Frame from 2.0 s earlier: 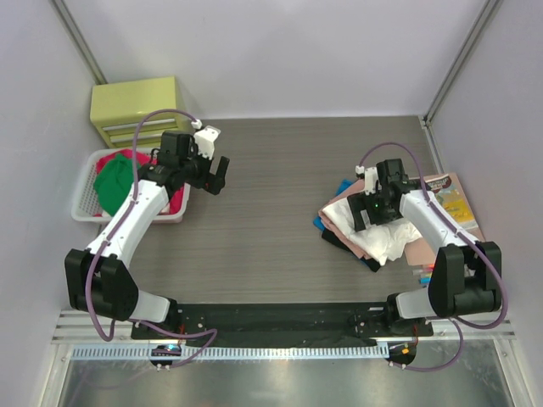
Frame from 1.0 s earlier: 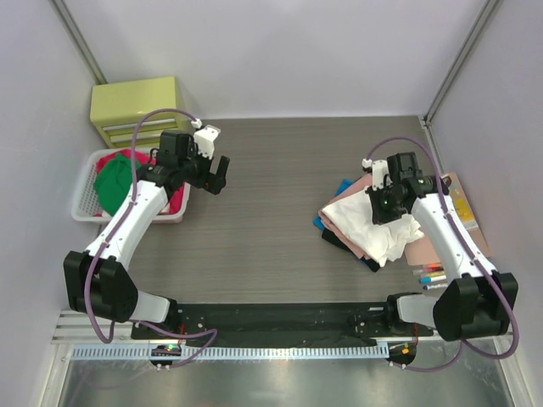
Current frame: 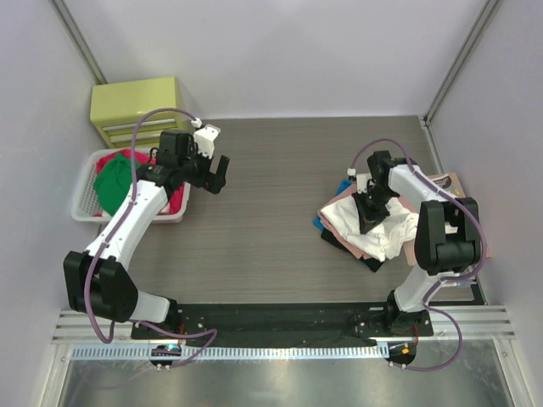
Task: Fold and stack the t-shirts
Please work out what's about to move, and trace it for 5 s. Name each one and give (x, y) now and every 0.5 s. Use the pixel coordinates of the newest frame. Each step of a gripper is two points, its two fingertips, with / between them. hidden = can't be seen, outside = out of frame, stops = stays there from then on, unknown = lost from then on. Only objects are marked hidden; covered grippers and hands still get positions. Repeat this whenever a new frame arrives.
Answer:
white t-shirt: (372, 226) (370, 218) (367, 194) (364, 171) (368, 155) (386, 148) (398, 145) (402, 143) stops
dusty pink t-shirt: (364, 219) (363, 213) (362, 194) (365, 172) (376, 160) (395, 157) (407, 156) (412, 156) stops
blue t-shirt: (353, 220) (353, 214) (355, 194) (360, 172) (367, 161) (386, 157) hidden hidden hidden hidden hidden
black t-shirt: (361, 232) (360, 225) (357, 202) (359, 177) (365, 162) (384, 157) (396, 155) (401, 154) stops
robot's left gripper: (200, 170)/(225, 182) (200, 171)/(225, 182) (200, 171)/(225, 182) (199, 171)/(224, 183) (198, 172)/(224, 184) (199, 172)/(224, 184) (199, 172)/(224, 184) (201, 176)/(226, 187) (203, 178)/(227, 190) (203, 175)/(227, 188) (255, 180)/(272, 192)
robot's right gripper: (361, 233)/(361, 233) (361, 227)/(361, 227) (355, 192)/(355, 192) (351, 163)/(351, 163) (358, 143)/(358, 143) (388, 138)/(388, 138) (405, 137)/(405, 137) (409, 134)/(409, 134) (417, 97)/(417, 97) (435, 165)/(469, 171) (428, 170)/(451, 176)

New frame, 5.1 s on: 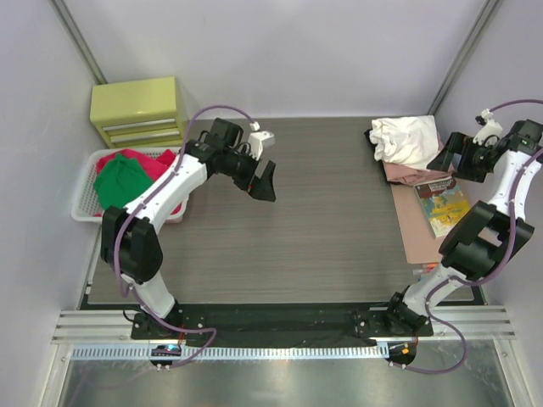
robot's left gripper: (258, 186)/(275, 198) (251, 189)/(269, 201) (247, 189)/(265, 202) (243, 190)/(261, 202) (243, 190)/(261, 202) (242, 192)/(261, 204) stops
robot's right gripper: (427, 167)/(450, 173) (420, 159)/(443, 167) (418, 140)/(441, 149) (416, 144)/(438, 152) (420, 152)/(440, 160) (428, 154)/(429, 154) (423, 147)/(443, 155) (418, 149)/(418, 149) (401, 145)/(401, 145) (363, 176)/(363, 176) (386, 160)/(386, 160)

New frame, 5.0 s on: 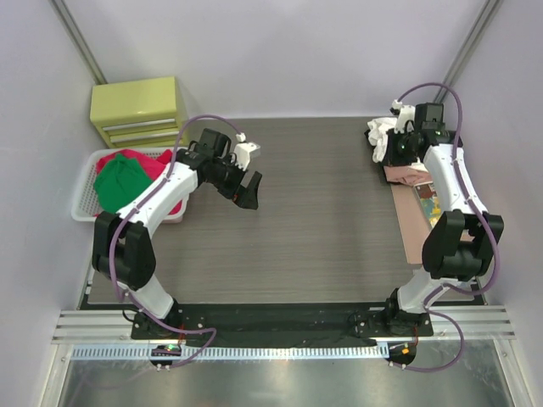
robot's left gripper: (240, 194)/(258, 207) (239, 195)/(257, 208) (237, 194)/(256, 207) (268, 195)/(283, 199) (265, 205)/(280, 213) (263, 203)/(279, 213) (260, 204)/(277, 214) (259, 205)/(276, 215) stops
robot's right gripper: (384, 163)/(384, 163) (383, 152)/(383, 152) (387, 173)/(387, 173) (395, 163)/(418, 166) (392, 152)/(415, 155) (387, 167)/(411, 165) (388, 163)/(414, 160) (376, 177)/(401, 170) (389, 161)/(394, 160) (384, 162)/(405, 156) (374, 170)/(402, 166)

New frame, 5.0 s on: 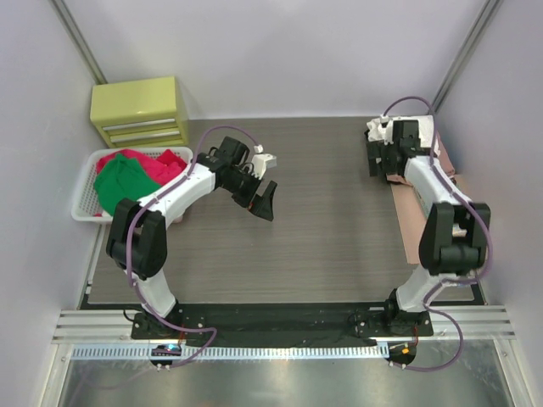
robot's right gripper: (374, 170)/(402, 166) (401, 161)/(433, 168) (405, 159)/(436, 166) (390, 131)/(421, 135) (388, 147)/(416, 152) (379, 160)/(404, 166) (388, 143)/(417, 148) (425, 146)/(449, 159) (413, 151)/(434, 165) (416, 152)/(437, 165) (418, 154)/(434, 163)

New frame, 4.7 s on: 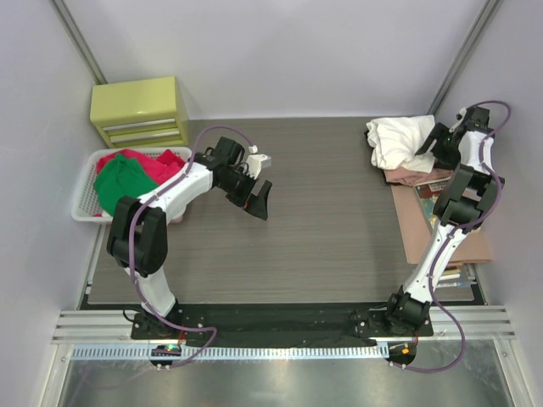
robot's left gripper: (250, 207)/(267, 217) (250, 207)/(267, 217) (250, 207)/(267, 217) (250, 207)/(267, 217) (250, 207)/(267, 217) (250, 207)/(267, 217) (207, 175)/(232, 186) (127, 163)/(165, 164) (109, 171)/(146, 165) (119, 174)/(153, 164) (112, 188)/(145, 172)
robot's right gripper: (417, 154)/(434, 165) (421, 155)/(429, 159) (427, 155)/(428, 155) (441, 149)/(441, 149) (433, 150)/(453, 158) (435, 143)/(467, 147) (387, 199)/(412, 201) (401, 176)/(434, 178) (398, 167)/(433, 167) (388, 162)/(422, 161) (386, 169)/(420, 168)

